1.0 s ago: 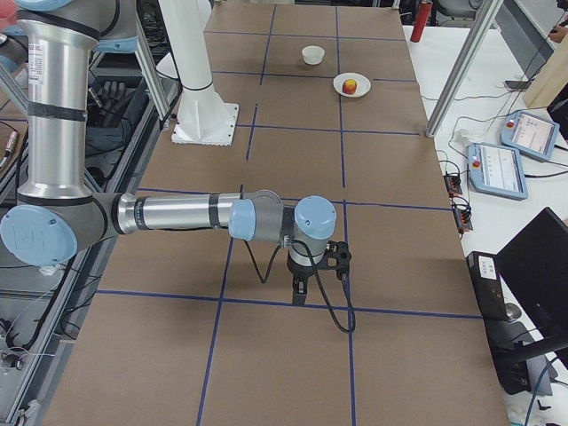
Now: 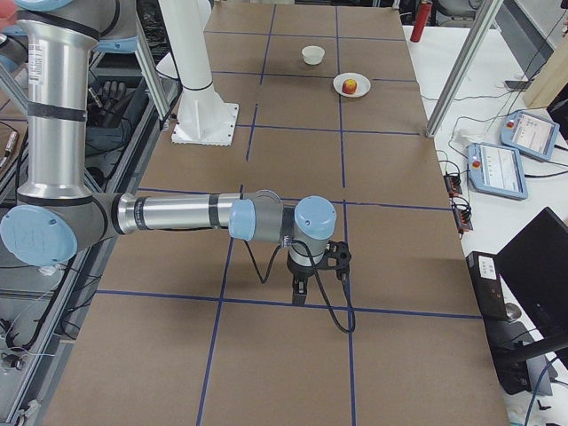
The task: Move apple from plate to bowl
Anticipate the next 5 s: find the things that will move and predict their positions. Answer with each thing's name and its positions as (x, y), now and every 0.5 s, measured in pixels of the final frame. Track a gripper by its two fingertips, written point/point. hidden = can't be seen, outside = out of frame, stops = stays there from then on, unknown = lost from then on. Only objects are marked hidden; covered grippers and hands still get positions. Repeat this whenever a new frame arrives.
red-yellow apple: (350, 86) (350, 86) (350, 86) (350, 86) (350, 86) (350, 86) (349, 86) (349, 74) (347, 61) (333, 55) (318, 50)
right gripper: outside outside outside (353, 73)/(350, 63) (355, 82)/(351, 73) (355, 90)/(351, 81) (353, 91)/(349, 84) (352, 79)/(348, 72) (350, 65)/(346, 59) (335, 59)/(332, 54) (319, 54)/(318, 48)

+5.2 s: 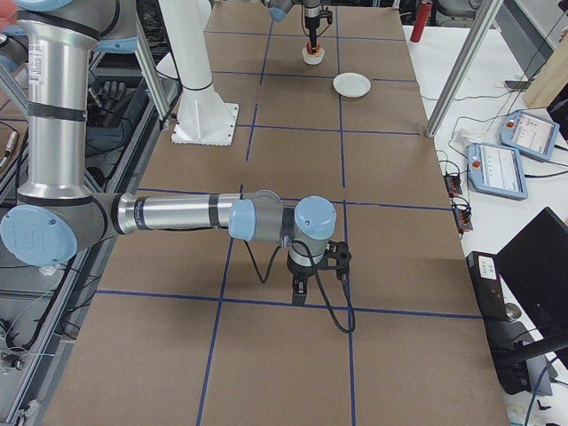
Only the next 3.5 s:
right gripper: (313, 51)/(312, 46) (317, 36)/(316, 30) (321, 21)/(320, 14) (323, 12)/(322, 5) outside outside outside outside

